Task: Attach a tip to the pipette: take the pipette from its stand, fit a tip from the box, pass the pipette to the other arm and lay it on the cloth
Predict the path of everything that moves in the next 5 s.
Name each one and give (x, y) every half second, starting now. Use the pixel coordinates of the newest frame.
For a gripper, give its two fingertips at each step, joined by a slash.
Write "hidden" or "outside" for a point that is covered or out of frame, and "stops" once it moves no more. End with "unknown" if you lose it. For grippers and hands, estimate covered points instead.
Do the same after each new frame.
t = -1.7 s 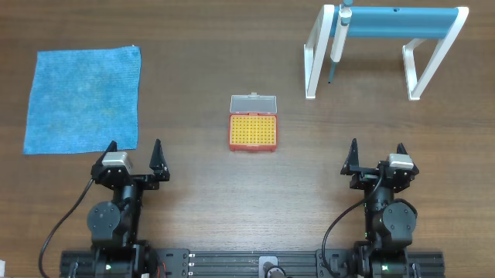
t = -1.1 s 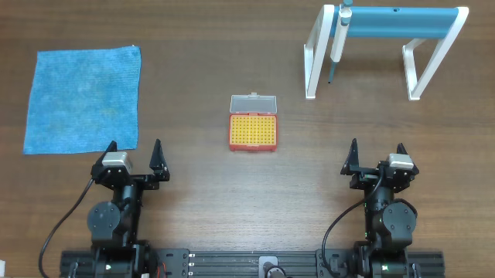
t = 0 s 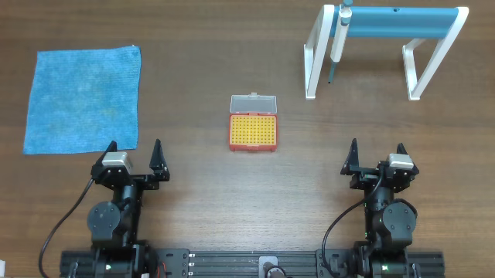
white and blue pipette: (340, 38) (340, 38) (340, 38) (340, 38) (340, 38) (340, 38) (343, 38) (355, 37) (354, 38) (339, 45) (270, 80)
right gripper: (354, 139)/(401, 144) (346, 112)/(392, 114) (337, 84)/(383, 85) (329, 57)/(374, 56) (330, 51)/(375, 51) (333, 46)/(377, 46) (333, 40)/(373, 40) (344, 41)/(362, 42) (342, 41)/(360, 43) (323, 46)/(343, 51) (255, 86)/(276, 85)

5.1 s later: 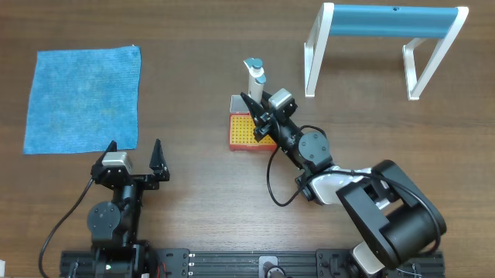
white and blue pipette: (256, 86) (251, 90) (251, 90) (251, 90) (248, 93) (245, 95) (244, 96) (241, 94) (237, 90) (238, 89) (245, 91)
left gripper: (114, 141)/(158, 140) (114, 141)/(158, 140) (114, 141)/(158, 140) (114, 141)/(158, 140) (114, 141)/(158, 140) (114, 141)/(158, 140) (114, 141)/(158, 140) (114, 141)/(158, 140) (114, 141)/(158, 140) (124, 143)/(161, 141) (148, 147)/(171, 143)
right gripper: (241, 93)/(262, 92) (238, 97)/(258, 96) (239, 97)/(259, 96) (239, 98)/(259, 96) (238, 100)/(256, 97) (236, 103)/(254, 98) (235, 103)/(252, 98) (233, 103)/(250, 97) (228, 103)/(248, 95) (227, 103)/(246, 96) (230, 104)/(246, 102)

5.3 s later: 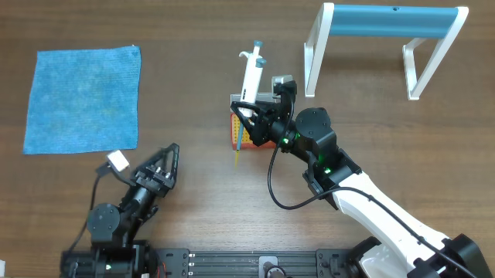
white and blue pipette: (249, 92) (245, 98) (241, 105) (235, 109) (228, 121) (235, 124) (188, 103) (167, 108) (104, 90) (65, 78) (72, 80)
yellow pipette tip: (237, 158) (236, 165) (235, 172) (233, 178) (234, 192) (238, 196) (221, 160) (203, 169) (139, 157) (88, 144) hidden
left gripper: (163, 150)/(176, 144) (181, 117)/(188, 109) (200, 85)/(200, 73) (230, 107)/(231, 103) (234, 107)/(236, 103) (242, 108)/(246, 104) (183, 90)/(188, 81) (161, 95)/(168, 88) (98, 77)/(105, 70) (58, 62)/(69, 59) (66, 63)/(79, 63)
right gripper: (231, 105)/(245, 105) (228, 111)/(240, 111) (225, 117)/(235, 117) (220, 123)/(230, 123) (215, 137)/(223, 134) (213, 138)/(221, 139) (268, 118)/(272, 120) (300, 106)/(307, 111) (333, 100)/(337, 110) (315, 103)/(321, 115) (302, 97)/(308, 111)

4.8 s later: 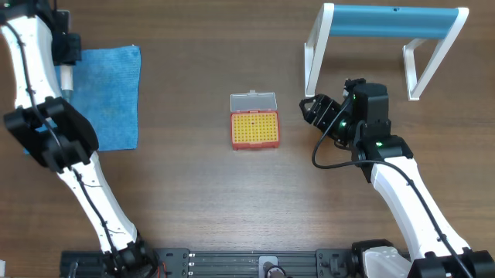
white and blue pipette: (67, 77) (80, 83) (83, 86) (81, 90) (80, 93) stops
left gripper: (60, 59)/(73, 59) (74, 68)/(87, 68) (77, 70)/(90, 70) (75, 74)/(87, 74) (69, 89)/(98, 90) (64, 122)/(104, 122) (59, 159)/(109, 158) (54, 196)/(114, 194) (60, 199)/(120, 197) (70, 188)/(126, 187) (95, 153)/(143, 153)
right gripper: (301, 103)/(307, 115) (303, 87)/(309, 104) (303, 87)/(309, 104) (303, 87)/(309, 104) (304, 86)/(309, 104) (313, 107)/(328, 117) (323, 134)/(353, 135) (334, 161)/(378, 152) (332, 182)/(376, 175) (328, 195)/(371, 190) (328, 195)/(371, 190)

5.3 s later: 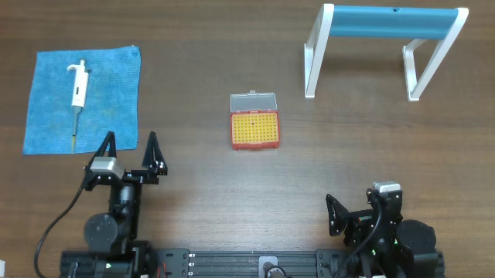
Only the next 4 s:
left gripper: (111, 132)/(152, 132) (117, 143)/(155, 139) stops
right gripper: (328, 195)/(371, 190) (328, 195)/(371, 190) (328, 195)/(371, 190) (345, 152)/(394, 148) (349, 140)/(398, 138) (347, 141)/(394, 141) stops

